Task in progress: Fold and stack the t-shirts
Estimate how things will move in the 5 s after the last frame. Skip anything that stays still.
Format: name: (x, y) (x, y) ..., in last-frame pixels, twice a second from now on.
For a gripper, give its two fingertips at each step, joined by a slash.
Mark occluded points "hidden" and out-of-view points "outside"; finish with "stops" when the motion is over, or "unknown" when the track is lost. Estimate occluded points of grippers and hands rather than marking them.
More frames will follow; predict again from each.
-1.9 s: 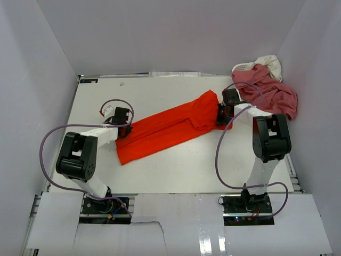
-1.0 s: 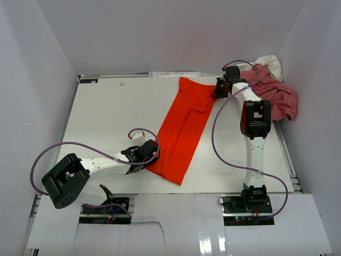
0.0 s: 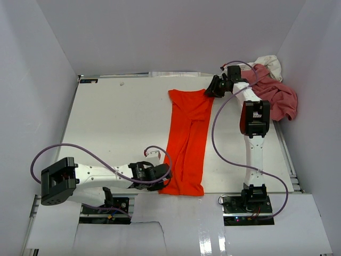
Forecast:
red t-shirt: (186, 142) (186, 142) (186, 142) (186, 142) (186, 141) (184, 135) (182, 131) (180, 130) (179, 130) stops
robot's left gripper: (162, 186)/(162, 186) (172, 145)/(172, 145) (182, 105)/(182, 105) (183, 103)/(183, 103) (185, 99)/(185, 99) (178, 92)/(178, 92) (171, 88)/(171, 88) (170, 88)/(170, 88) (170, 88)/(170, 88) (170, 88)/(170, 88) (163, 86)/(168, 84)
robot's right gripper: (205, 93)/(209, 95) (207, 86)/(211, 87) (199, 129)/(199, 129) (195, 149)/(199, 148) (194, 163)/(198, 163) (192, 175)/(194, 175) (186, 173)/(191, 172) (180, 173)/(185, 172) (179, 176)/(180, 176) (177, 181)/(182, 180) (178, 177)/(184, 175)

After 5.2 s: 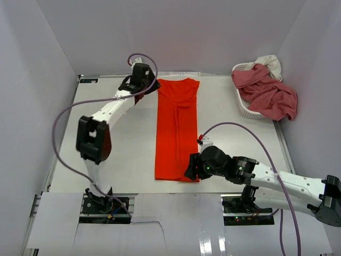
red t-shirt: (177, 131) (177, 131) (177, 131) (177, 131) (177, 131) (177, 131) (177, 131) (177, 127) (176, 119) (175, 114) (174, 112)
robot's left gripper: (154, 88)/(161, 84) (135, 155)/(149, 150) (139, 167)/(150, 162) (146, 170)/(155, 166) (154, 173)/(160, 171) (158, 177)/(158, 177) (157, 177)/(157, 177) (158, 163)/(158, 163) (157, 140)/(157, 140) (154, 123)/(154, 123) (157, 112)/(157, 112)
robot's right gripper: (184, 174)/(193, 172) (192, 173)/(207, 172) (191, 174)/(199, 174) (191, 177)/(198, 177) (191, 176)/(198, 176) (196, 177)/(196, 177) (197, 175)/(197, 175) (195, 165)/(195, 165) (197, 149)/(197, 149) (193, 130)/(193, 130) (192, 119)/(192, 119)

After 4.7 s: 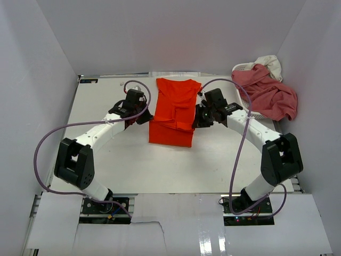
robot's left gripper: (153, 118)/(153, 118) (158, 111)/(158, 111) (159, 103)/(159, 103) (159, 107)/(159, 107) (146, 102)/(159, 94) (152, 111)/(156, 109) (158, 123)/(158, 123) (168, 129)/(168, 129) stops
robot's right gripper: (193, 127)/(193, 127) (192, 119)/(192, 119) (192, 112)/(192, 112) (191, 112)/(191, 112) (190, 103)/(195, 103) (185, 118)/(185, 118) (168, 123)/(168, 123) (164, 120)/(164, 120) (164, 120)/(164, 120) (167, 102)/(167, 102) (174, 92)/(174, 92)

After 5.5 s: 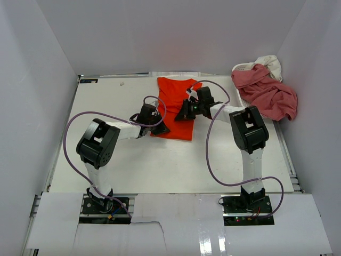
robot's left gripper: (169, 131)/(169, 131) (169, 131)/(169, 131) (169, 130)/(169, 130) (169, 129)/(169, 129) (169, 129)/(169, 129) (169, 129)/(169, 129) (170, 129)/(170, 129) (170, 129)/(170, 129) (170, 129)/(170, 129) (164, 133)/(171, 131) (155, 139)/(167, 134)
robot's right gripper: (174, 119)/(174, 119) (172, 119)/(172, 119) (175, 112)/(175, 112) (177, 88)/(177, 88) (178, 96)/(178, 96) (171, 108)/(171, 108) (168, 110)/(168, 110) (170, 98)/(170, 98) (174, 94)/(179, 94) (190, 130)/(199, 130) (192, 144)/(199, 146)

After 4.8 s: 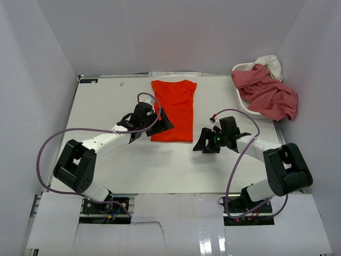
robot's left gripper: (161, 131)/(173, 127) (144, 145)/(156, 138) (147, 142)/(157, 135) (146, 142)/(157, 136) (148, 140)/(158, 134) (148, 140)/(158, 135) (150, 140)/(159, 134) (150, 140)/(159, 134) (152, 143)/(158, 138) (152, 146)/(157, 140) (153, 149)/(156, 141)
robot's right gripper: (193, 149)/(202, 151) (190, 144)/(198, 146) (187, 139)/(192, 141) (190, 140)/(190, 140) (187, 139)/(187, 139) (185, 129)/(185, 129) (183, 122)/(183, 122) (182, 117)/(182, 117) stops

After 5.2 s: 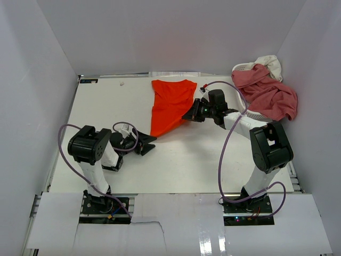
red t-shirt: (172, 107) (172, 107) (172, 107) (172, 107) (173, 111) (177, 123) (176, 134) (174, 141) (174, 136) (174, 129) (173, 127)
robot's left gripper: (155, 147)/(157, 139) (156, 143)/(157, 136) (152, 141)/(153, 134) (152, 139)/(152, 138) (149, 138)/(149, 138) (151, 143)/(151, 143) (152, 167)/(152, 167) (153, 170)/(153, 170) (151, 158)/(151, 158) (155, 138)/(155, 138) (149, 126)/(149, 126)
robot's right gripper: (183, 117)/(183, 117) (183, 117)/(183, 117) (183, 117)/(183, 117) (183, 119)/(183, 119) (188, 133)/(188, 133) (192, 153)/(192, 153) (195, 168)/(195, 168) (197, 172)/(197, 172) (197, 161)/(197, 161) (193, 140)/(193, 140) (194, 133)/(194, 133)

